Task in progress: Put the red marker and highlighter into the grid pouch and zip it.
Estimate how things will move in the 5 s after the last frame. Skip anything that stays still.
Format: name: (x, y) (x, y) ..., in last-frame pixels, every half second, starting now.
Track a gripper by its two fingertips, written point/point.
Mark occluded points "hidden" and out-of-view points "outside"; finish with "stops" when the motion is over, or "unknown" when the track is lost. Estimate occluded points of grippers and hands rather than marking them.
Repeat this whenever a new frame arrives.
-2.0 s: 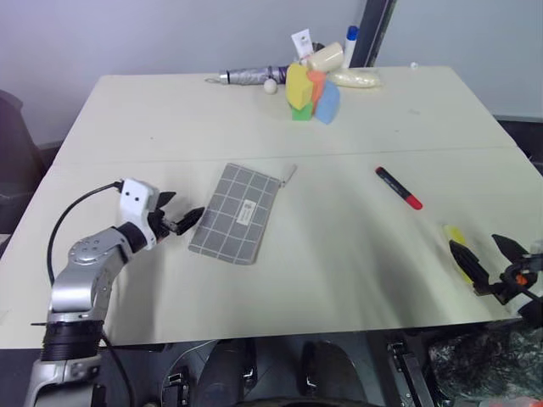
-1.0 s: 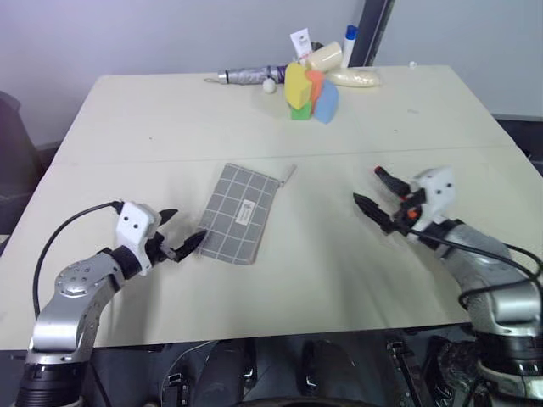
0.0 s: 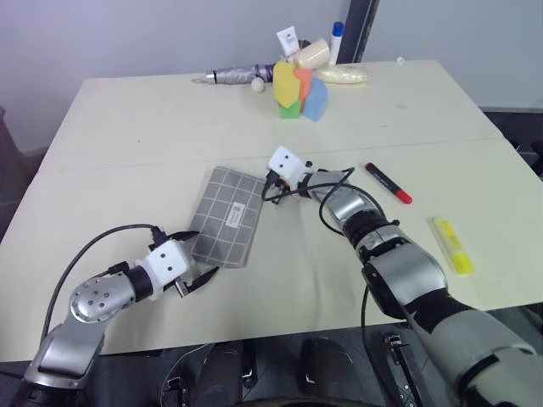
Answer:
gray grid pouch: (227, 217) (222, 218) (222, 215) (258, 196) (288, 188) (292, 188) (304, 187) (322, 182) (313, 176) (297, 172) (298, 171)
red and black marker: (389, 183) (389, 183) (389, 183) hidden hidden hidden (392, 184) (396, 186) (398, 187) (391, 186) (377, 184)
left gripper: (200, 232)/(219, 267) (203, 227)/(209, 254) (204, 223)/(200, 235) (237, 210)/(238, 215) (265, 205)/(269, 207) (267, 206)/(272, 207) (277, 207)/(281, 209) (286, 203)/(289, 206) (281, 195)/(285, 198) (270, 190)/(274, 192) (271, 190)/(275, 192)
right gripper: (268, 187)/(271, 176) (270, 192)/(277, 183) (277, 197)/(290, 187) (306, 191)/(328, 176) (319, 180)/(349, 165) (324, 179)/(328, 175) (298, 202)/(302, 198) (280, 225)/(289, 212) (321, 216)/(340, 196) (377, 197)/(397, 183) (369, 193)/(384, 181)

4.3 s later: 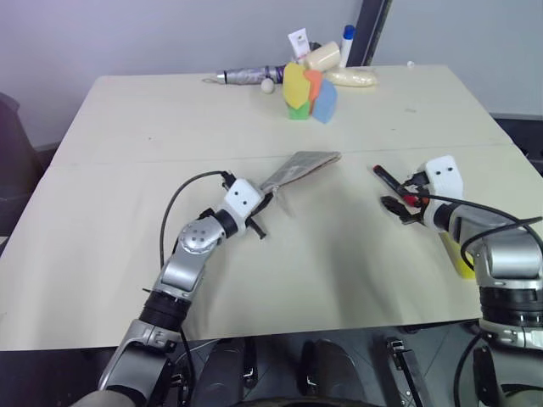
gray grid pouch: (297, 172) (298, 171) (299, 170) (300, 170) (307, 194) (317, 203) (330, 196) (337, 193) (335, 190) (328, 184) (323, 181)
red and black marker: (397, 187) (383, 184) (369, 182) (356, 181) (331, 207) (320, 214) (335, 200) (345, 195) (346, 195) hidden (333, 181)
yellow highlighter: (459, 251) (460, 252) (461, 252) (462, 253) hidden (465, 255) (467, 254) (464, 251) (436, 233) (393, 212) (371, 201)
left gripper: (270, 190)/(274, 192) (270, 190)/(275, 192) (271, 189)/(275, 192) (271, 189)/(276, 192) (283, 207)/(283, 212) (287, 215)/(288, 222) (295, 212)/(298, 217) (302, 210)/(306, 213) (300, 207)/(305, 211) (294, 202)/(298, 205) (290, 198)/(294, 202)
right gripper: (380, 198)/(402, 183) (372, 195)/(389, 182) (364, 191)/(376, 181) (356, 189)/(365, 181) (333, 212)/(338, 205) (329, 227)/(342, 206) (398, 241)/(429, 222) (447, 256)/(471, 250) (431, 246)/(446, 239) (392, 227)/(405, 217) (372, 218)/(384, 206)

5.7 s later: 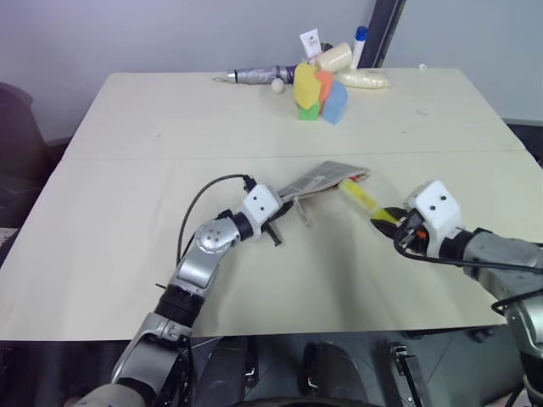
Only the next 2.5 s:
gray grid pouch: (323, 181) (322, 191) (331, 209) (332, 201) (329, 187) (327, 173)
red and black marker: (333, 181) (332, 193) (340, 211) (338, 206) hidden hidden
yellow highlighter: (369, 202) (366, 213) (355, 223) (343, 216) hidden hidden
left gripper: (290, 198)/(294, 202) (294, 204)/(294, 211) (309, 220)/(308, 227) (309, 213)/(308, 219) (303, 199)/(305, 203) (298, 185)/(302, 187)
right gripper: (370, 220)/(383, 208) (371, 227)/(380, 214) (351, 236)/(365, 208) (343, 223)/(362, 187) (354, 195)/(365, 176) (364, 168)/(367, 165)

